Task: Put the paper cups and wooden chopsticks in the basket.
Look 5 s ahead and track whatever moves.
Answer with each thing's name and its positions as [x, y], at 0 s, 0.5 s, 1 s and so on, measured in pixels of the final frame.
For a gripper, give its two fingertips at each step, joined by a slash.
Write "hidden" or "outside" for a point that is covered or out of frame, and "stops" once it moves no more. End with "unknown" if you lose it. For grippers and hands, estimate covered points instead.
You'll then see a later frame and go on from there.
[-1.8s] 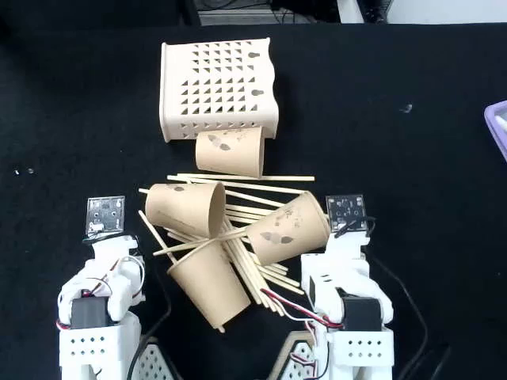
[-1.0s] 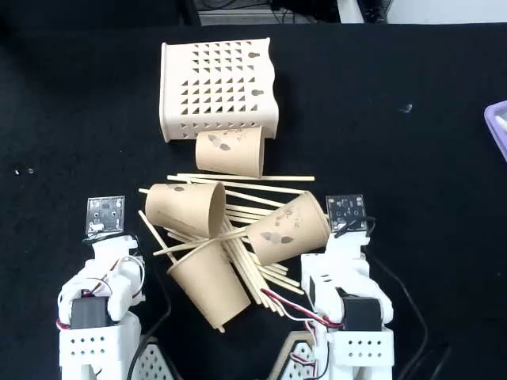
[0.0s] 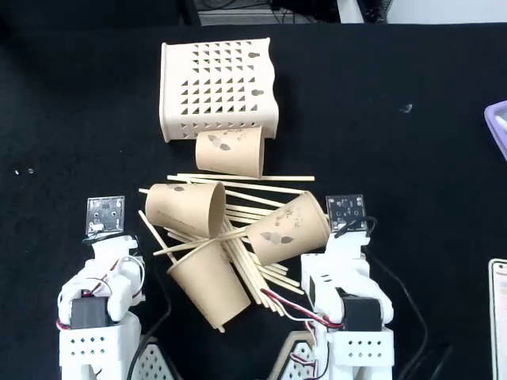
beige plastic basket: [219, 89] [219, 89] [219, 89] [219, 89] [219, 89] [219, 89] [219, 89] [219, 89] [219, 88] [214, 86] [195, 82]
brown paper cup: [289, 230] [289, 230] [289, 229] [294, 231] [314, 262] [322, 283] [326, 291] stops
left gripper: [129, 268]/[124, 268] [129, 268]/[124, 268] [126, 265]/[120, 266] [107, 251]/[101, 252] [84, 224]/[75, 226] [101, 197]/[78, 202] [123, 150]/[91, 149] [154, 100]/[125, 98] [164, 83]/[139, 80] [161, 82]/[137, 78] [150, 89]/[127, 85]
right gripper: [326, 258]/[333, 258] [326, 258]/[333, 258] [327, 255]/[335, 255] [331, 233]/[347, 238] [335, 197]/[365, 211] [332, 192]/[362, 199] [330, 159]/[361, 158] [305, 120]/[332, 115] [295, 116]/[318, 112] stops

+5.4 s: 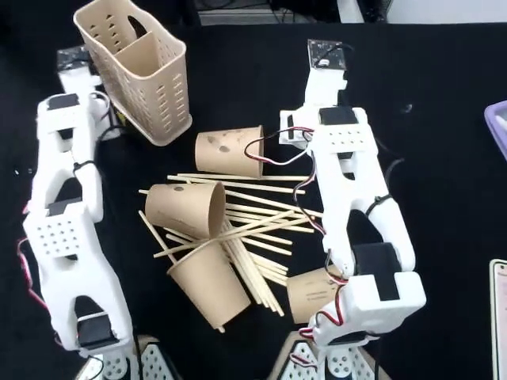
beige plastic basket: [138, 72] [138, 72] [144, 71] [154, 70] [212, 71] [219, 75] [225, 79] [231, 83] stops
left gripper: [124, 117]/[103, 113] [110, 62]/[72, 59] [117, 44]/[85, 43] [138, 51]/[127, 52] [196, 62]/[188, 58] [203, 67]/[195, 62] [209, 72]/[201, 67] [215, 78]/[208, 71] [193, 66]/[172, 58] [180, 59]/[149, 51] [186, 72]/[164, 66]
right gripper: [294, 117]/[317, 113] [294, 117]/[317, 113] [294, 118]/[317, 114] [294, 119]/[317, 115] [326, 85]/[354, 85] [310, 77]/[335, 75] [293, 69]/[317, 65] [276, 60]/[298, 55] [279, 62]/[304, 56] [281, 63]/[307, 57] [277, 65]/[303, 59]

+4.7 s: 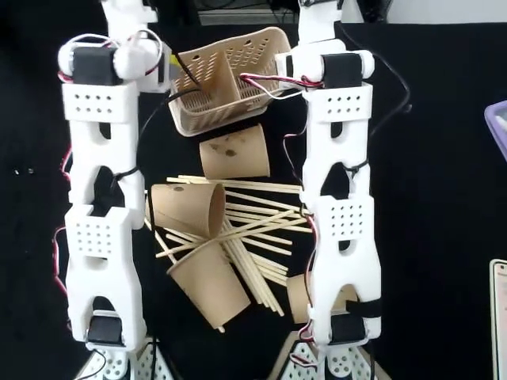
beige plastic basket: [231, 81] [228, 82] [223, 85] [222, 99] [218, 106] [209, 107] [203, 115] [199, 116] [211, 111] stops
brown paper cup: [235, 154] [235, 153] [235, 153] [236, 164] [237, 171] [238, 174] [240, 179] stops
left gripper: [181, 59]/[147, 51] [190, 81]/[175, 76] [179, 71]/[168, 70] [179, 74]/[169, 73] [173, 75]/[161, 73] [161, 67]/[142, 63] [157, 61]/[135, 58] [156, 70]/[143, 68] [169, 66]/[157, 65] [177, 52]/[147, 49] [149, 48]/[109, 43]
right gripper: [280, 63]/[307, 57] [275, 66]/[299, 60] [271, 62]/[296, 55] [270, 70]/[292, 64] [268, 73]/[286, 68] [266, 63]/[287, 57] [267, 60]/[294, 53] [259, 73]/[281, 65] [273, 68]/[295, 61] [282, 54]/[310, 47] [292, 56]/[327, 45]

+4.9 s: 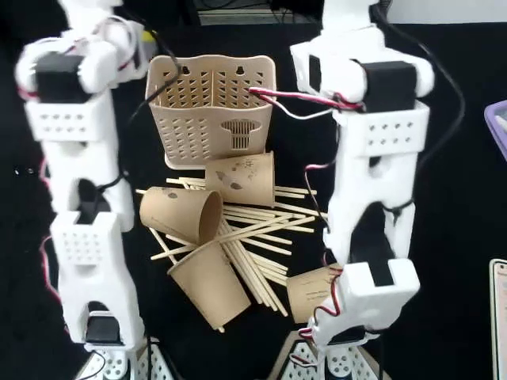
brown paper cup: [240, 180] [240, 180] [240, 180] [240, 180] [240, 178] [241, 174] [242, 171] [260, 168] [321, 142] [300, 45] [245, 20]
left gripper: [154, 34]/[113, 28] [131, 102]/[93, 100] [108, 171]/[74, 172] [110, 199]/[83, 204] [115, 211]/[93, 217] [115, 211]/[93, 217] [115, 211]/[93, 217] [115, 211]/[93, 217] [116, 211]/[93, 218] [118, 212]/[97, 221] [116, 209]/[97, 223]
right gripper: [292, 44]/[326, 33] [295, 104]/[329, 92] [299, 164]/[332, 151] [274, 188]/[303, 173] [256, 195]/[279, 180] [257, 193]/[274, 178] [258, 190]/[270, 177] [264, 183]/[276, 174] [288, 155]/[301, 148] [263, 65]/[275, 58] [212, 38]/[224, 30]

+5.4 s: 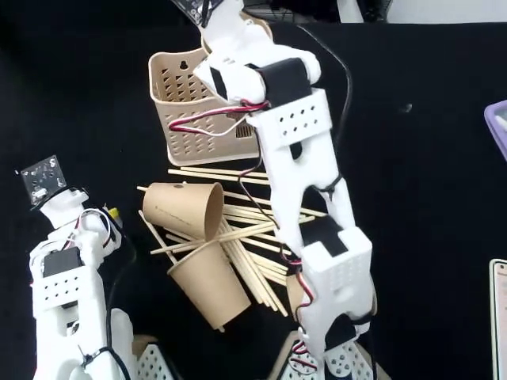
brown paper cup: [238, 54] [242, 82] stops
brown paper cup: [326, 291] [326, 291] [326, 291] [326, 291] [332, 279] [342, 261] [352, 242] [363, 230] [375, 224] [387, 217] [365, 105]
right gripper: [215, 61]/[224, 54] [215, 71]/[239, 52] [270, 148]/[290, 129] [325, 224]/[341, 205] [352, 254]/[366, 235] [361, 253]/[375, 233] [370, 252]/[383, 230] [378, 247]/[389, 227] [384, 238]/[393, 224] [390, 230]/[398, 220] [339, 122]/[350, 113]

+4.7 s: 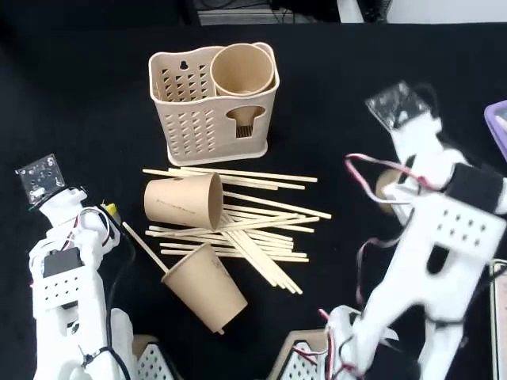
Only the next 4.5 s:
brown paper cup: [412, 180] [334, 54] [279, 29] [251, 46] [245, 61] [242, 77] stops
right gripper: [399, 201]/[409, 192] [299, 70]/[311, 60] [244, 50]/[255, 42] [224, 62]/[234, 54] [220, 75]/[235, 61] [216, 98]/[240, 77] [210, 167]/[231, 145] [195, 238]/[210, 216] [197, 230]/[213, 210] [198, 223]/[215, 204]

